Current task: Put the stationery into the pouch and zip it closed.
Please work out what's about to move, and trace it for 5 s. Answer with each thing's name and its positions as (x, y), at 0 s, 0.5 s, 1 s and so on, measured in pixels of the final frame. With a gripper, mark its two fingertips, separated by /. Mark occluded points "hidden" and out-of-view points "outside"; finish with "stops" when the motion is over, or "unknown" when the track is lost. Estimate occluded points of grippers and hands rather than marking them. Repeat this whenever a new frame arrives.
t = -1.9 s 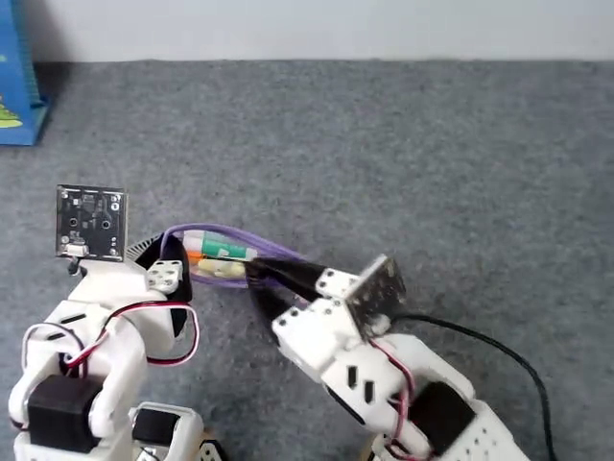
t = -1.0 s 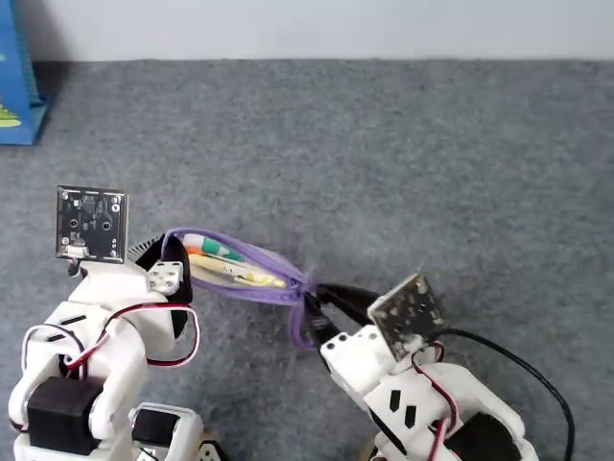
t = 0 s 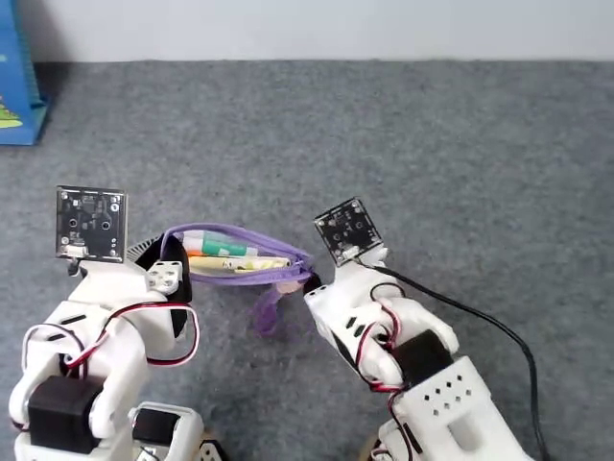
clear pouch with purple trim: (238, 256) (238, 257) (238, 258) (238, 258) (238, 258) (238, 258) (235, 265) (221, 310) (225, 296) (229, 251) (243, 249)
green and white glue stick: (224, 248) (224, 248) (224, 248) (224, 249) (224, 249) (224, 248) (224, 247) hidden hidden (246, 235) (255, 245)
pale yellow pen: (236, 263) (236, 263) (236, 264) (236, 264) (236, 264) (236, 264) (235, 267) (228, 294) (230, 291) (230, 259) (240, 256)
orange and grey pen: (231, 257) (231, 258) (231, 259) (231, 259) (231, 259) (231, 259) (230, 264) (223, 301) (225, 292) (225, 251) hidden
white pen: (237, 267) (237, 268) (237, 268) (237, 269) (237, 269) (237, 268) (236, 270) (232, 288) (233, 286) (231, 253) hidden
left gripper: (165, 233)/(172, 235) (165, 233)/(172, 235) (165, 233)/(172, 235) (165, 233)/(172, 235) (165, 233)/(172, 235) (165, 232)/(172, 234) (171, 222)/(188, 224) (198, 196)/(264, 199) (190, 210)/(261, 220) (176, 258)/(248, 282) (150, 256)/(219, 272)
right gripper: (310, 273)/(343, 257) (304, 278)/(338, 262) (299, 283)/(333, 266) (294, 288)/(328, 270) (292, 288)/(321, 274) (294, 289)/(318, 279) (301, 300)/(324, 289) (293, 327)/(312, 310) (298, 302)/(321, 286) (292, 256)/(315, 245) (304, 257)/(328, 245)

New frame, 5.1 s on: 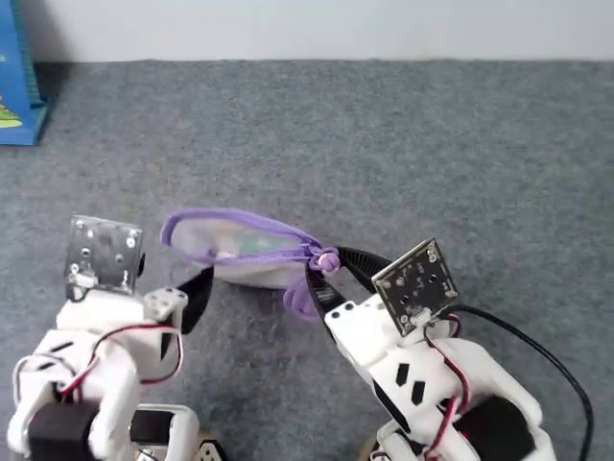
clear pouch with purple trim: (246, 251) (286, 223) (363, 235) (382, 274) (385, 274) (387, 274) (389, 269) (389, 258) (382, 252) (376, 249) (389, 250)
green and white glue stick: (257, 247) (294, 235) (341, 253) (331, 275) (333, 272) (335, 270) (336, 268) hidden hidden hidden hidden
pale yellow pen: (243, 257) (283, 227) (359, 237) (363, 271) (366, 270) (368, 269) (370, 268) (372, 266) hidden hidden hidden
left gripper: (144, 253)/(213, 266) (192, 212)/(249, 221) (260, 222)/(315, 248) (265, 252)/(313, 286) (282, 257)/(331, 300) (300, 261)/(349, 314) (319, 266)/(359, 315) (339, 273)/(356, 297) (336, 280)/(344, 291) (332, 278)/(338, 287) (331, 279)/(336, 287)
right gripper: (307, 260)/(332, 248) (292, 302)/(316, 282) (302, 316)/(326, 297) (345, 326)/(368, 306) (351, 326)/(373, 306) (356, 325)/(379, 306) (360, 324)/(383, 306) (361, 323)/(384, 305) (370, 272)/(394, 261) (427, 212)/(451, 206) (484, 191)/(511, 184)

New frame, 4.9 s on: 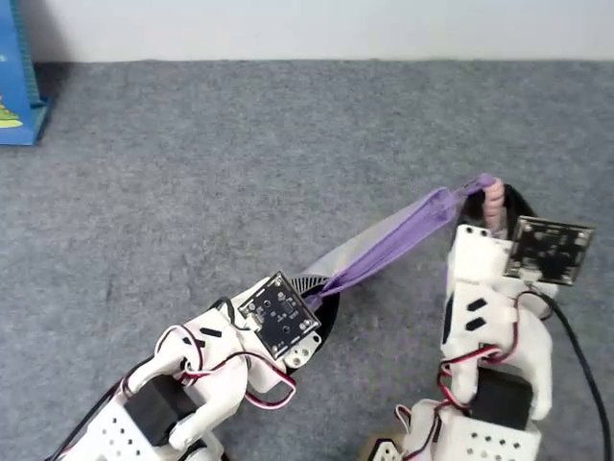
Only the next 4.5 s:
clear pouch with purple trim: (380, 247) (424, 265) (407, 255) (357, 254) (308, 253) (258, 252) stops
green and white glue stick: hidden (369, 286) (363, 285) (343, 280) (323, 274) (303, 268) stops
pale yellow pen: hidden (416, 268) (396, 258) (345, 248) (294, 238) (243, 229) stops
orange and grey pen: hidden (406, 272) (387, 261) (336, 254) (286, 247) (235, 240) stops
white pen: hidden (394, 278) (379, 269) (335, 264) (290, 259) (246, 254) stops
pale green eraser: hidden (359, 274) (355, 273) (346, 269) (337, 264) (328, 260) stops
left gripper: (332, 279)/(338, 287) (325, 283)/(329, 288) (293, 265)/(298, 272) (253, 265)/(259, 270) (213, 265)/(219, 268) (173, 265)/(179, 266) (175, 281)/(182, 283) (165, 290)/(172, 291) (153, 297)/(160, 298) (145, 301)/(153, 302)
right gripper: (475, 191)/(503, 183) (518, 192)/(546, 187) (469, 191)/(494, 191) (446, 217)/(467, 217) (423, 242)/(439, 242) (400, 268)/(412, 268) (403, 297)/(414, 296) (403, 311)/(413, 310) (402, 321)/(412, 320) (401, 327)/(411, 326)

